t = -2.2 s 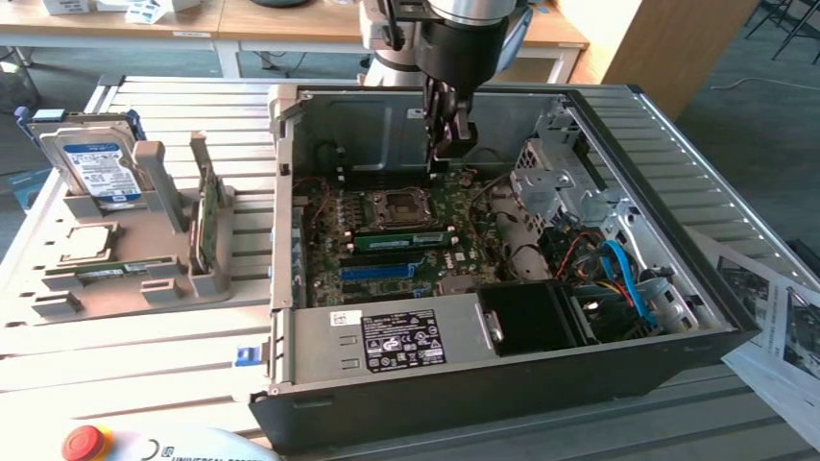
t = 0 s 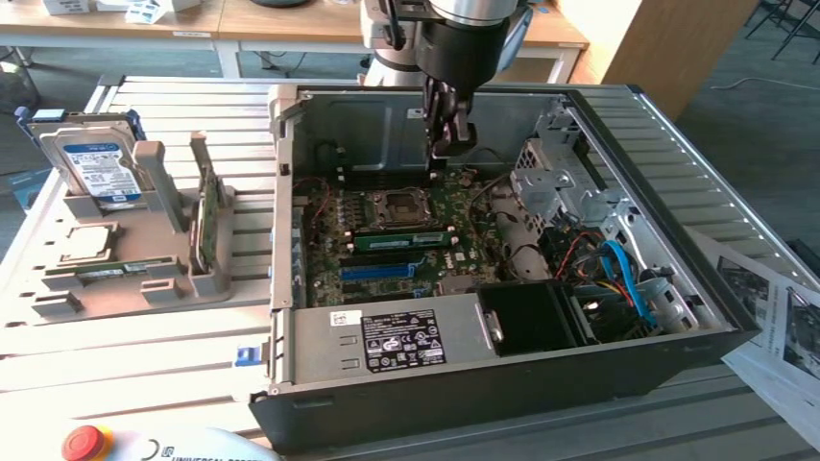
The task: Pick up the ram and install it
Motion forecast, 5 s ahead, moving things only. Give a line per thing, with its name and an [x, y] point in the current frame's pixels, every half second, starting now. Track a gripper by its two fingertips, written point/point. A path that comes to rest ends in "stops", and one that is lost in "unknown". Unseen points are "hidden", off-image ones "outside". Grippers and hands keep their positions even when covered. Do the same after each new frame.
gripper: [431, 163]/[433, 172] [432, 167]/[432, 167] [432, 167]/[432, 167] [432, 167]/[432, 167] [433, 167]/[433, 167] [436, 167]/[436, 167] [439, 167]/[439, 168] [443, 168]/[444, 168] [449, 168]/[449, 168] [455, 168]/[455, 169] [461, 169]/[461, 169]

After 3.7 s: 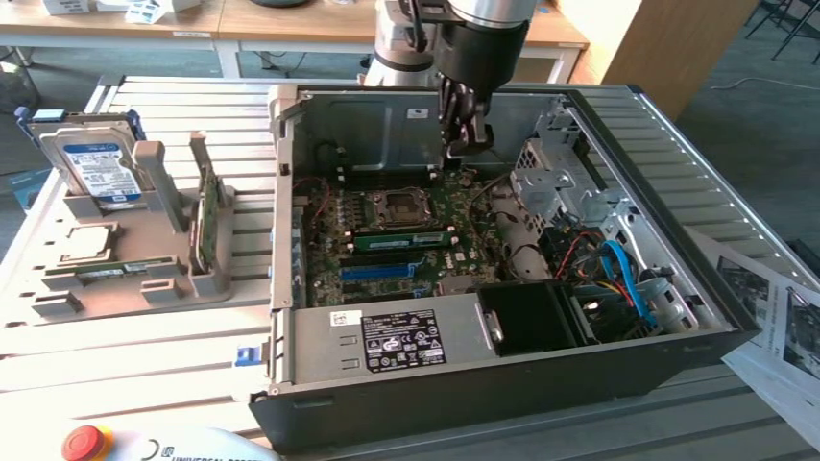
gripper: [446, 168]/[446, 168] [451, 168]/[451, 169] [457, 169]/[457, 169] [463, 169]/[463, 169] [468, 169]/[468, 169] [468, 169]/[468, 169] [468, 170]/[468, 170] [467, 172]/[467, 172] stops

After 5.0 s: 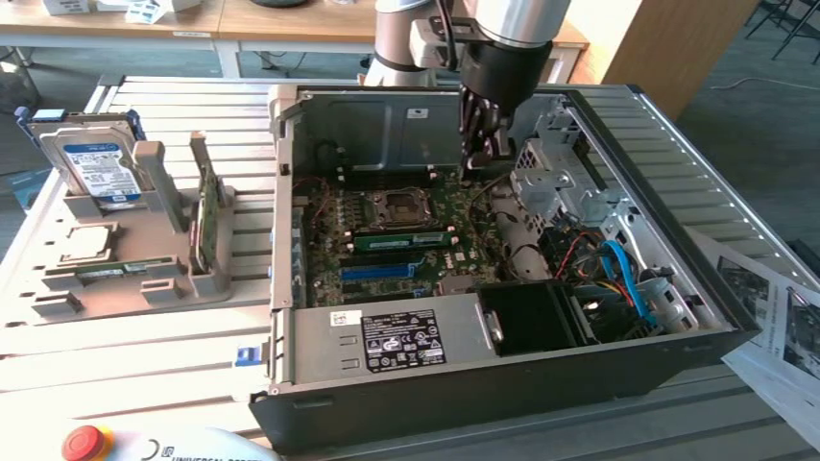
gripper: [466, 178]/[466, 178] [465, 179]/[465, 179] [465, 181]/[465, 181] [464, 183]/[464, 183] [464, 184]/[464, 184] [464, 184]/[464, 185] [463, 188]/[463, 188] [461, 193]/[461, 193] [460, 197]/[460, 198] [458, 202]/[459, 203] [458, 205]/[458, 206]

